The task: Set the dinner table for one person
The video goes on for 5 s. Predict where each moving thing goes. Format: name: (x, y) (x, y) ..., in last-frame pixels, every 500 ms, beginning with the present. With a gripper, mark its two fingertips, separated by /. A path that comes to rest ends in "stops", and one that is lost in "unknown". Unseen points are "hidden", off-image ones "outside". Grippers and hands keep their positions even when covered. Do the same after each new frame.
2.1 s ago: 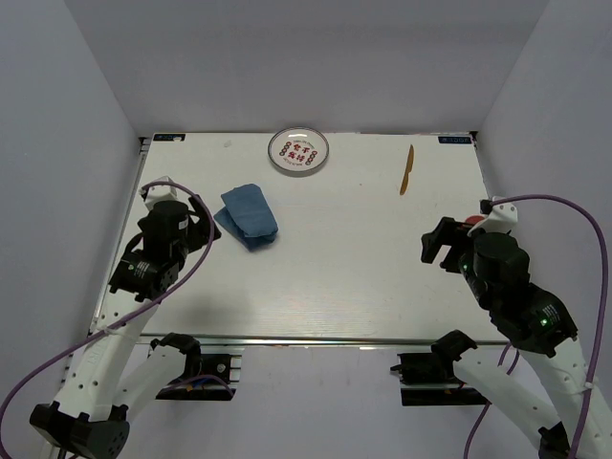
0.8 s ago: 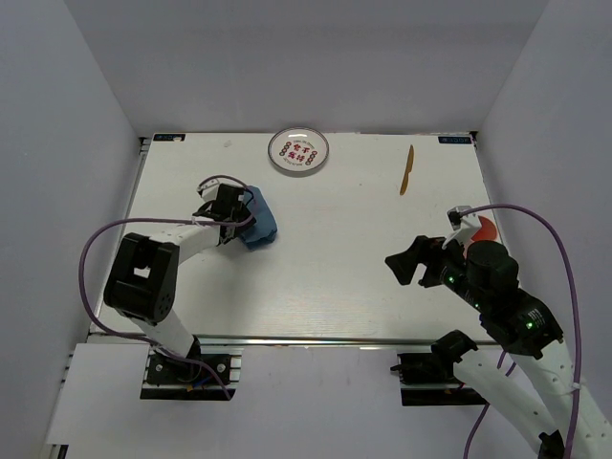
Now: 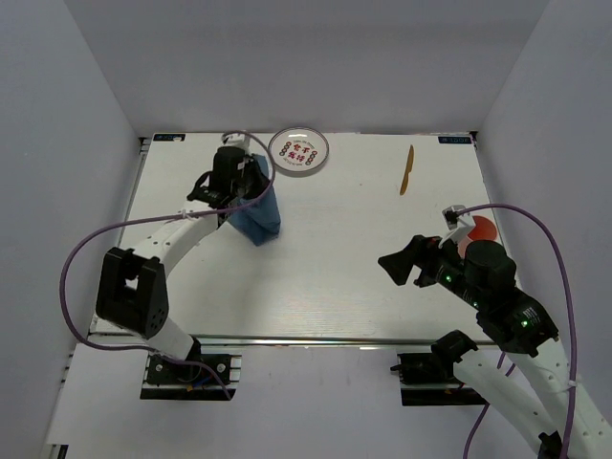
blue cloth placemat: (254, 206) (298, 213) (316, 216) (316, 216) (316, 216) (316, 216) (314, 237) (313, 267) (310, 271) stops
robot's left gripper: (271, 182)/(271, 182) (327, 204)/(340, 205) (291, 198)/(320, 190) (233, 214)/(265, 205) (218, 240)/(252, 236) (221, 241)/(255, 238) (211, 241)/(244, 234) (204, 244)/(236, 231) (211, 261)/(241, 244) (234, 283)/(261, 273) (256, 288)/(260, 286)
robot's right gripper: (379, 258)/(404, 254) (376, 260)/(401, 257) (372, 250)/(398, 249) (332, 194)/(358, 195) (318, 184)/(337, 187) (319, 188)/(319, 188) (309, 185)/(309, 185) (340, 312)/(350, 301) (321, 261)/(344, 260) (302, 238)/(316, 237) (308, 241)/(308, 241)

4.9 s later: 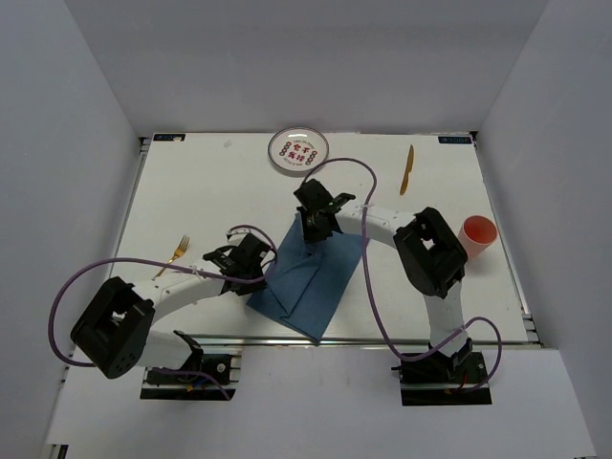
blue cloth placemat: (310, 271) (310, 271) (313, 269) (321, 269) (322, 271) (319, 266) (312, 254) (300, 241) stops
robot's left gripper: (253, 288)/(261, 286) (260, 286)/(260, 286) (258, 273)/(258, 273) (256, 275)/(256, 275) (238, 271)/(238, 271) (234, 273)/(234, 273) (229, 270)/(229, 270) stops
robot's right gripper: (308, 241)/(308, 241) (307, 236)/(307, 236) (345, 228)/(345, 228) (396, 253)/(396, 253) (397, 251)/(422, 258) (358, 264)/(383, 265) (334, 215)/(358, 218) (341, 212)/(365, 211) (335, 196)/(353, 190) (348, 197)/(348, 197) (353, 174)/(374, 170)

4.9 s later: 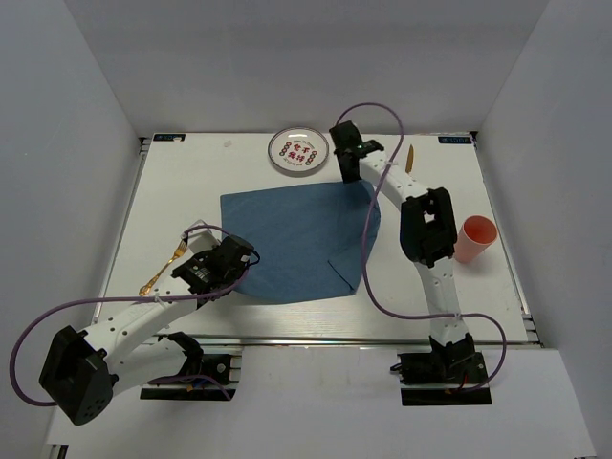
blue cloth placemat: (300, 241) (300, 241) (300, 241) (300, 241) (301, 242) (311, 246) (316, 249) (314, 246) (312, 241) stops
robot's left gripper: (231, 266)/(231, 266) (232, 265)/(232, 265) (236, 264)/(236, 264) (237, 264)/(237, 264) (238, 264)/(238, 264) (237, 264)/(237, 264) (226, 254)/(248, 240) (256, 253)/(279, 244) (253, 244)/(275, 234) (251, 243)/(274, 233) (246, 234)/(273, 222)
robot's right gripper: (353, 179)/(363, 176) (338, 202)/(364, 201) (324, 242)/(346, 243) (330, 255)/(345, 255) (349, 257)/(349, 257) (401, 278)/(401, 278) (382, 273)/(413, 280) (340, 244)/(368, 245) (336, 236)/(363, 238) stops

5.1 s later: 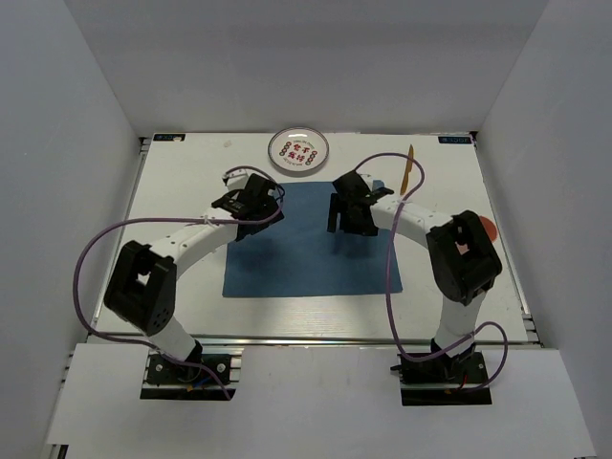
white plate with red pattern: (298, 150) (298, 150) (299, 150) (296, 145) (286, 130) (302, 214) (311, 229) stops
robot's left gripper: (246, 230)/(273, 216) (256, 199)/(277, 183) (265, 172)/(279, 158) (276, 158)/(276, 158) (254, 135)/(254, 135) (270, 220)/(270, 220) (282, 229)/(282, 229) (285, 222)/(285, 222) (277, 221)/(288, 215) (242, 219)/(265, 205) (213, 238)/(243, 228)
robot's right gripper: (335, 230)/(362, 233) (332, 247)/(353, 238) (347, 280)/(361, 263) (349, 286)/(362, 271) (350, 289)/(366, 278) (374, 273)/(394, 271) (377, 277)/(398, 278) (378, 280)/(399, 281) (378, 280)/(400, 280) (397, 250)/(428, 260) (454, 213)/(481, 228)

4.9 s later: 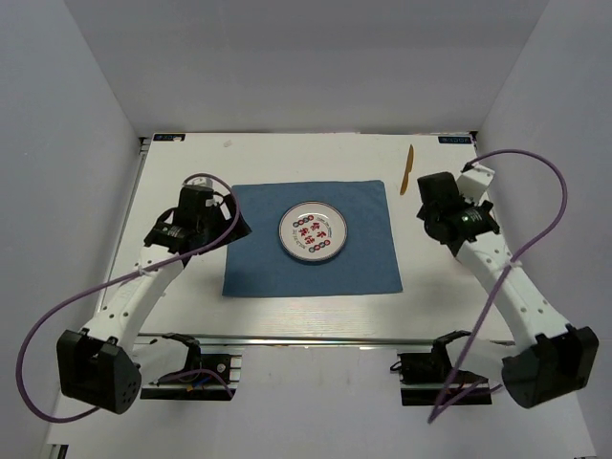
pink cup: hidden (475, 238) (475, 238) (392, 205) (365, 185) (370, 184) stops
gold knife: (407, 170) (407, 170) (407, 170) hidden (407, 170) (407, 170) (407, 170) (407, 170) (407, 170) (406, 169) (425, 160)
robot's left gripper: (221, 241)/(248, 229) (209, 241)/(239, 234) (214, 243)/(244, 237) (204, 240)/(235, 232) (204, 241)/(235, 233) (205, 241)/(235, 233) (205, 241)/(235, 233) (208, 240)/(239, 233) stops
robot's right gripper: (438, 212)/(467, 227) (461, 213)/(485, 226) (465, 224)/(465, 224) (378, 193)/(378, 193) (352, 174)/(352, 174) (348, 178)/(362, 177) (371, 121)/(402, 126) (400, 162)/(426, 167) (397, 172)/(417, 175) (404, 178)/(404, 178) (422, 173)/(424, 173)

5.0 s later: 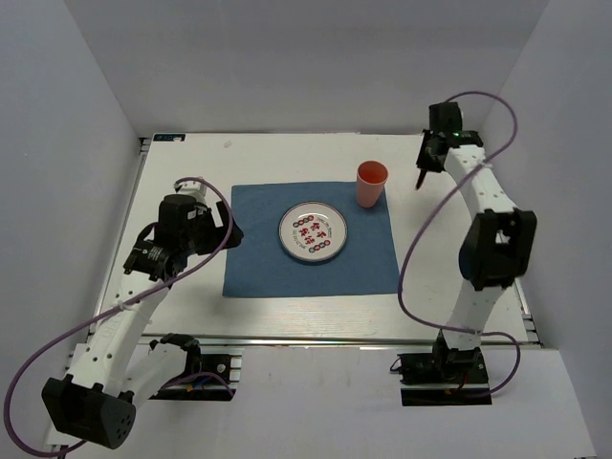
gold knife: (426, 160) (411, 228) (386, 247) (377, 253) stops
robot's left gripper: (211, 238)/(241, 233) (201, 236)/(232, 228) (193, 235)/(224, 225) (193, 235)/(224, 226) (194, 235)/(224, 226) (190, 237)/(221, 226) (156, 255)/(185, 235) (154, 258)/(184, 246) (155, 264)/(184, 258) (154, 259)/(181, 256) (169, 262)/(183, 260)
robot's right gripper: (424, 168)/(426, 169) (410, 241)/(413, 241) (387, 258)/(389, 258) (377, 263)/(380, 263) (374, 260)/(377, 260) (358, 251)/(386, 251) (345, 262)/(369, 257) (334, 278)/(351, 268) (331, 284)/(346, 273) stops

